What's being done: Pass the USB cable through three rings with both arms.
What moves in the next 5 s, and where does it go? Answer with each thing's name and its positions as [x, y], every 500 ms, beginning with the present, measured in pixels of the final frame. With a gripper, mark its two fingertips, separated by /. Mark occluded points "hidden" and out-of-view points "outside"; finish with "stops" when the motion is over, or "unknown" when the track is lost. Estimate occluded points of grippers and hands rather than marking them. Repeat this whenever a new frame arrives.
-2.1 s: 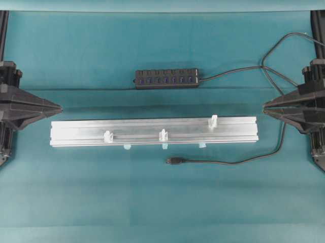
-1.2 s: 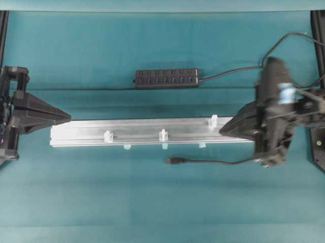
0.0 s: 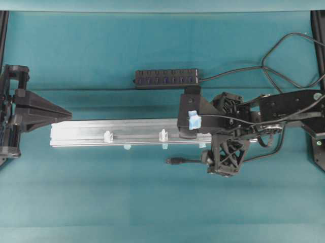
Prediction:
robot's left gripper: [69, 114]/[69, 115] [70, 114]/[70, 115] [71, 114]/[70, 115] [70, 114]/[70, 115] [71, 117]/[71, 117] [74, 117]/[73, 120] [74, 118]/[73, 124] [72, 121]/[72, 122] stops
robot's right gripper: [201, 156]/[203, 134] [202, 155]/[202, 148] [190, 155]/[190, 155] [190, 160]/[190, 156] [191, 172]/[191, 148] [191, 173]/[190, 150] [192, 174]/[191, 151] [189, 170]/[189, 149] [192, 169]/[191, 151] [189, 162]/[189, 160] [188, 162]/[188, 161]

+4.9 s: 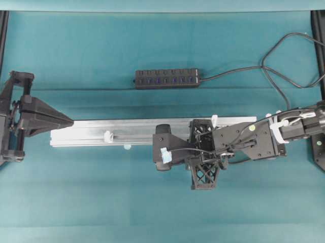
black USB cable: [265, 100] [267, 98] [272, 93] [277, 88] [282, 85] [281, 85] [280, 85] [279, 84] [277, 84] stops
robot's left gripper: [71, 122]/[71, 122] [71, 122]/[71, 122] [71, 122]/[71, 122] [71, 122]/[71, 122] [71, 121]/[71, 122] [72, 121]/[72, 121] [72, 121]/[72, 121] [74, 120]/[74, 120] [93, 114]/[94, 118] [144, 98]/[146, 125] [181, 100]/[184, 124]
robot's right gripper: [188, 162]/[188, 161] [188, 161]/[188, 160] [197, 151]/[197, 150] [227, 127]/[227, 126] [252, 123]/[252, 122] [245, 120]/[245, 119] [238, 122]/[238, 121] [227, 121]/[227, 121] [220, 120]/[220, 120] [222, 121]/[222, 121] [218, 122]/[218, 121]

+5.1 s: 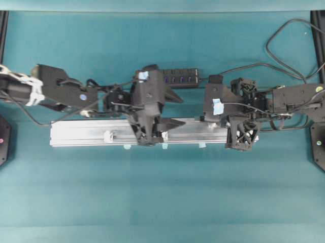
black USB cable: [275, 85] [275, 85] [275, 85] [275, 85] [275, 85] [271, 86] [268, 85] stops
robot's left gripper: [184, 100]/[186, 125] [200, 103]/[203, 127] [200, 107]/[202, 130] [207, 107]/[209, 129] [208, 118]/[208, 126] [200, 121]/[200, 128] [193, 116]/[193, 124] [194, 114]/[194, 121] [194, 114]/[194, 122] [194, 114]/[194, 122] [190, 111]/[189, 126]
robot's right gripper: [218, 122]/[218, 121] [217, 122]/[218, 121] [216, 122]/[216, 121] [216, 122]/[216, 121] [216, 122]/[216, 121] [219, 128]/[221, 119] [218, 135]/[223, 107] [199, 137]/[203, 107] [196, 125]/[199, 106] [195, 118]/[195, 117] [197, 120]/[197, 118]

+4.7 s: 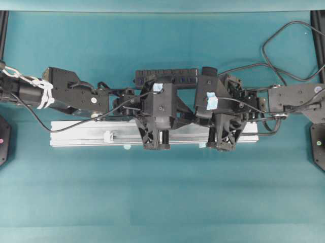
black USB cable: [267, 86] [266, 87] [265, 88] [265, 89] [263, 89] [261, 90] [259, 90] [257, 90] stops
robot's left gripper: [194, 114]/[194, 122] [178, 103]/[177, 133] [137, 99]/[137, 128] [127, 99]/[127, 128] [122, 96]/[123, 125] [111, 94]/[112, 122] [111, 94]/[112, 122] [112, 96]/[113, 124] [114, 97]/[115, 124] [138, 115]/[139, 140] [154, 122]/[155, 147]
robot's right gripper: [195, 119]/[195, 118] [197, 120]/[197, 118] [191, 127]/[191, 126] [202, 134]/[202, 133] [197, 137]/[197, 136] [183, 137]/[183, 136] [176, 139]/[177, 137] [176, 137]/[176, 136] [170, 134]/[170, 133] [169, 136]/[169, 135] [168, 135]/[168, 134]

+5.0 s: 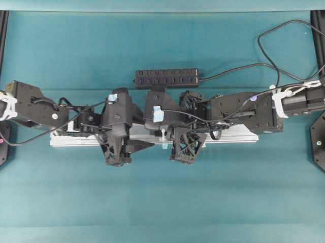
black USB cable: [255, 90] [254, 90] [254, 90] [254, 90] [253, 90] [251, 90] [247, 90] [243, 90] stops
robot's left gripper: [154, 122]/[155, 147] [157, 123]/[159, 148] [156, 124]/[158, 147] [157, 131]/[158, 139] [153, 132]/[153, 139] [143, 134]/[143, 139] [135, 132]/[135, 137] [128, 124]/[128, 130] [127, 122]/[127, 128] [124, 123]/[125, 129] [123, 121]/[123, 126]
robot's right gripper: [168, 135]/[168, 134] [166, 136]/[166, 135] [166, 136]/[166, 135] [167, 137]/[167, 136] [169, 137]/[169, 136] [176, 151]/[181, 121] [166, 143]/[171, 113] [150, 140]/[155, 110] [139, 140]/[144, 113] [140, 128]/[140, 127] [137, 128]/[137, 127]

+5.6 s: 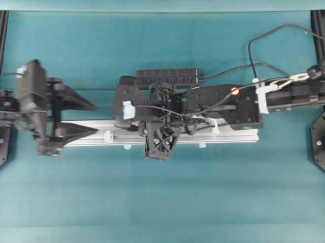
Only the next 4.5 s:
black USB cable: [241, 91] [241, 92] [238, 92] [235, 92] [231, 93] stops
robot's left gripper: [96, 106]/[98, 132] [65, 98]/[67, 124] [56, 97]/[59, 123] [56, 97]/[58, 123] [56, 97]/[58, 123] [56, 103]/[59, 127] [61, 111]/[63, 134] [80, 120]/[82, 143] [95, 122]/[97, 144] [102, 123]/[104, 143]
robot's right gripper: [139, 130]/[139, 128] [137, 134]/[137, 133] [131, 135]/[131, 134] [125, 137]/[125, 136] [115, 136]/[115, 135] [111, 137]/[111, 136] [111, 135]/[111, 134] stops

